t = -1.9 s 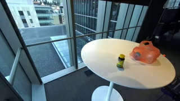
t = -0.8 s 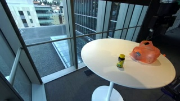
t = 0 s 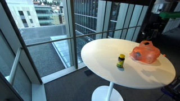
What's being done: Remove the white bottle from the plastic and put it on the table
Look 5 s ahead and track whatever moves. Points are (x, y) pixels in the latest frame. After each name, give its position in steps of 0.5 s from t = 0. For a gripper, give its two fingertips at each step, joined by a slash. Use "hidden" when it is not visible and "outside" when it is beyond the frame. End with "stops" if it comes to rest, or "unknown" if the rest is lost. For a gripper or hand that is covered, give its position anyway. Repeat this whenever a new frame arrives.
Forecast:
gripper: (155, 37)/(144, 38) (155, 39)/(144, 40) (155, 41)/(144, 41) (153, 45)/(143, 45) (155, 49)/(144, 49) (155, 52)/(145, 52) (155, 54)/(145, 54) (156, 54)/(146, 55) (158, 53)/(148, 53) (160, 53)/(151, 53) (160, 50)/(150, 51)

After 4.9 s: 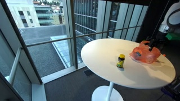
white bottle: hidden hidden hidden hidden hidden hidden hidden (151, 55) (150, 51) (149, 49) (148, 50)
gripper: (160, 51)/(150, 51) (158, 49)/(148, 49) (155, 51)/(146, 51) (154, 52)/(145, 53) (154, 53)/(145, 54) (156, 54)/(147, 55) (156, 54)/(147, 55) (154, 54)/(149, 54) (154, 49)/(150, 49) (154, 44)/(150, 45) (152, 47)/(147, 48)

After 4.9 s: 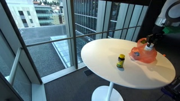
white bottle: (148, 48) (147, 54) (147, 58) (146, 59) (146, 59) (146, 59) (146, 59) (146, 59) (146, 59) (145, 56) (143, 52)
gripper: (153, 46)/(148, 46) (151, 52)/(146, 52) (150, 56)/(146, 56) (151, 56)/(146, 57) (153, 53)/(144, 54) (152, 52)/(143, 53) (152, 53)/(144, 55) (153, 54)/(145, 56) (150, 56)/(146, 57) (150, 52)/(146, 53) (149, 47)/(145, 48)

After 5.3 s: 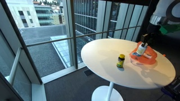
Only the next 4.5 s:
white bottle: (142, 49) (140, 50) (140, 55) (137, 61) (136, 65) stops
gripper: (147, 45)/(143, 46) (144, 45)/(140, 46) (145, 51)/(141, 52) (142, 57)/(138, 58) (140, 60)/(136, 61) (142, 58)/(135, 60) (147, 54)/(139, 56) (158, 49)/(148, 51) (170, 41)/(160, 43) (176, 37)/(166, 38)

